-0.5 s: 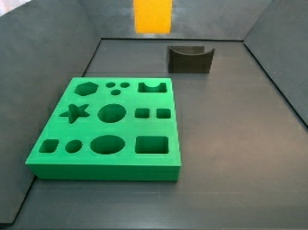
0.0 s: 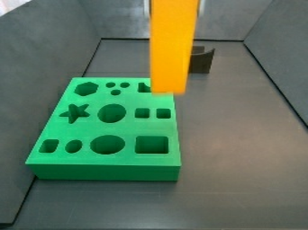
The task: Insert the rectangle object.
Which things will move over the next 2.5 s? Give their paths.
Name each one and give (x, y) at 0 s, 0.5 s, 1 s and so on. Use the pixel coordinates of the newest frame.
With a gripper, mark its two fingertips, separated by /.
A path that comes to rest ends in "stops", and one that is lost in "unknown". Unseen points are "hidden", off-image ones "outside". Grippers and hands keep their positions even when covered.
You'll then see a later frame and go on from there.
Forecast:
orange rectangular block: (172, 36) (166, 82) (158, 97) (157, 98) (157, 100) (156, 101)
robot gripper: (147, 17)/(200, 16) (141, 75)/(193, 76) (133, 91)/(183, 92) (133, 92)/(182, 93) stops

